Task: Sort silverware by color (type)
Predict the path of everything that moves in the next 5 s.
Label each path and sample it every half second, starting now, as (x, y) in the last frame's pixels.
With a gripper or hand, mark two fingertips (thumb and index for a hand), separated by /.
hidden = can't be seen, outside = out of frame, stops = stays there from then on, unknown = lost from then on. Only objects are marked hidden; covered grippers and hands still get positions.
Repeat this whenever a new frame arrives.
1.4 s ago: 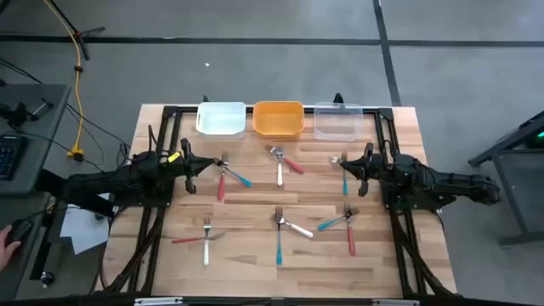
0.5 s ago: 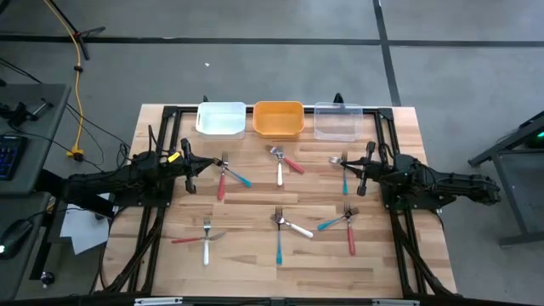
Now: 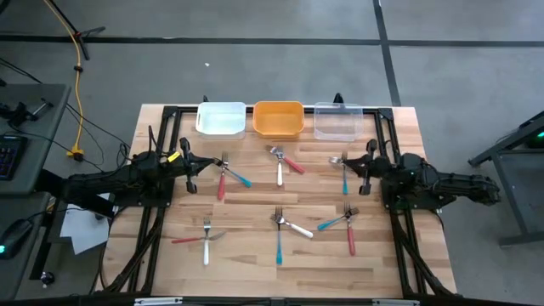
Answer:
pink-handled fork: (286, 160) (286, 160) (286, 160) (286, 160) (286, 160) (286, 160) (285, 151) (283, 130) (282, 114) (283, 118) (284, 121)
robot's left gripper: (214, 160)/(214, 161) (214, 160)/(214, 160) (212, 157)/(212, 157) (211, 149)/(211, 150) stops
robot's right gripper: (343, 161)/(343, 161) (346, 149)/(346, 149) (329, 145)/(329, 143) (304, 151)/(307, 146) (289, 161)/(293, 155) (285, 164)/(291, 156) (288, 162)/(289, 160) (286, 157)/(287, 154) (281, 116)/(282, 114) (284, 121)/(285, 120) (285, 125)/(285, 123)

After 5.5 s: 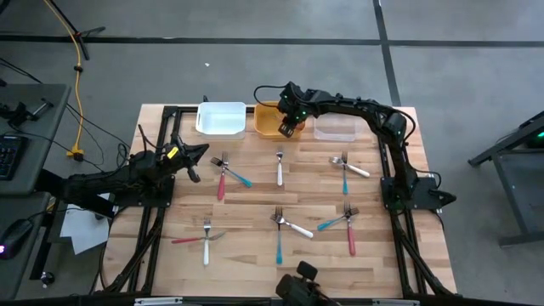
blue-handled fork: (232, 173) (232, 173) (232, 173) (232, 173) (232, 173) (232, 173) (233, 171) (234, 160) (230, 135) (224, 118) (220, 119)
robot's left gripper: (209, 145)/(209, 146) (210, 147)/(210, 147) (215, 149)/(215, 149) (227, 154)/(227, 154) (229, 165)/(229, 166) (233, 168)/(232, 173) (231, 168)/(230, 173) (229, 165)/(229, 166) (230, 127)/(229, 128) (221, 115)/(221, 116) (221, 119)/(221, 119)
robot's right gripper: (285, 124)/(287, 120) (278, 117)/(279, 116) (264, 123)/(264, 123) (285, 130)/(285, 130) (303, 131)/(303, 131) (304, 135)/(304, 135) stops

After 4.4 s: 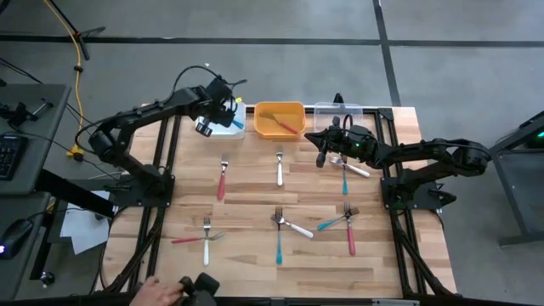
blue-handled fork: (224, 117) (221, 119) (218, 120) (215, 122) (214, 123) hidden hidden hidden (213, 123) stops
hand on the left: (181, 296)/(183, 286) (181, 290)/(183, 280) (181, 284)/(184, 275) (181, 280)/(184, 270) (185, 285)/(184, 274) outside outside outside outside outside outside
robot's left gripper: (221, 114)/(220, 114) (223, 120)/(223, 120) (220, 117)/(220, 118) (217, 118)/(217, 119) (216, 115)/(215, 117) (236, 118)/(236, 118) (249, 138)/(249, 138) (242, 143)/(242, 143) stops
robot's right gripper: (304, 135)/(304, 135) (304, 135)/(304, 135) (304, 135)/(304, 135) (304, 135)/(304, 135) (304, 135)/(304, 135) (304, 136)/(304, 136) (307, 144)/(307, 143) (329, 162)/(333, 157) (349, 172)/(354, 167) (350, 170)/(354, 166) (350, 173)/(352, 170)

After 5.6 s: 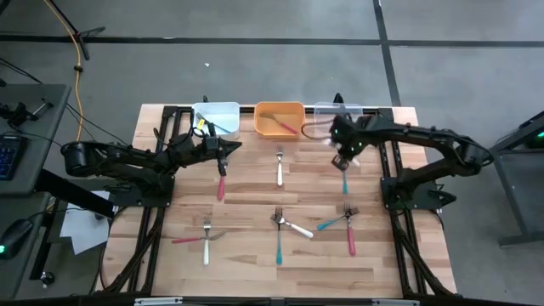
white-handled fork: (342, 152) (337, 115) (339, 117) (339, 121) stops
blue-handled fork: (337, 219) (337, 219) (337, 219) (337, 219) (337, 219) (337, 219) (337, 219) (337, 219) (337, 219) (338, 220) (320, 197)
robot's right gripper: (343, 154)/(344, 152) (338, 117)/(339, 114) (341, 121)/(342, 118) (340, 125)/(341, 123) (340, 123)/(343, 118) (324, 133)/(324, 132) (316, 176)/(317, 175) (331, 210)/(332, 204) (340, 224)/(340, 217) (342, 221)/(341, 216) (335, 217)/(335, 217)

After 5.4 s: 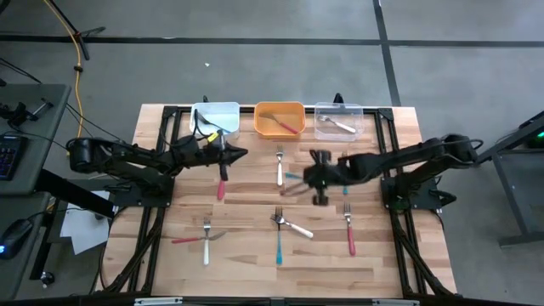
blue-handled fork: (213, 123) (213, 123) (213, 123) (213, 123) (213, 123) (213, 123) (213, 123) (213, 123) (211, 123) (202, 124) (196, 124)
blue-handled fork: (306, 178) (297, 153) (298, 153) (297, 153) (296, 153) (291, 148) (279, 136) (252, 125) (226, 120) (218, 116) (205, 115)
pale blue plastic container: (215, 120) (215, 120) (215, 120) (215, 120) (215, 120) (215, 120) (215, 120) (215, 120) (213, 120) (203, 121) (197, 122)
robot's left gripper: (248, 152)/(248, 152) (264, 152)/(265, 157) (279, 150)/(280, 154) (284, 152)/(284, 153) (283, 151)/(283, 152) (282, 150)/(282, 150) (275, 137)/(275, 137) (241, 125)/(241, 125) (215, 123)/(215, 123) (208, 123)/(209, 123) (200, 117)/(200, 117)
robot's right gripper: (306, 178)/(306, 177) (296, 153)/(296, 152) (297, 152)/(297, 151) (297, 152)/(297, 151) (298, 153)/(298, 152) (298, 153)/(298, 152) (298, 143)/(301, 136) (299, 140)/(300, 136) stops

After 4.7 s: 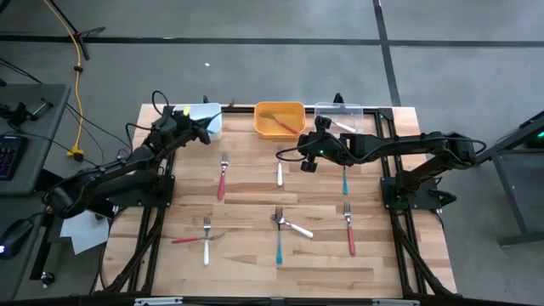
blue-handled fork: (196, 124) (196, 124) (199, 125) (212, 126) (227, 129) (233, 132) (233, 132) (233, 132) (225, 128) (225, 126) (225, 124)
blue-handled fork: (218, 115) (196, 116) (208, 126) (218, 122) (222, 119) (223, 123) (234, 132) (235, 133) (231, 132) stops
pale blue plastic container: (197, 122) (197, 122) (200, 122) (216, 122) (228, 125) (233, 127) (233, 127) (233, 127) (226, 122) stops
robot's left gripper: (211, 118)/(211, 118) (194, 118)/(194, 118) (207, 126)/(207, 126) (218, 122)/(219, 122) (220, 118)/(220, 119) (221, 121)/(222, 122) (221, 122)/(224, 124) (231, 151)/(232, 151) (215, 138)/(215, 138) (221, 143)/(221, 143) (216, 135)/(216, 135)

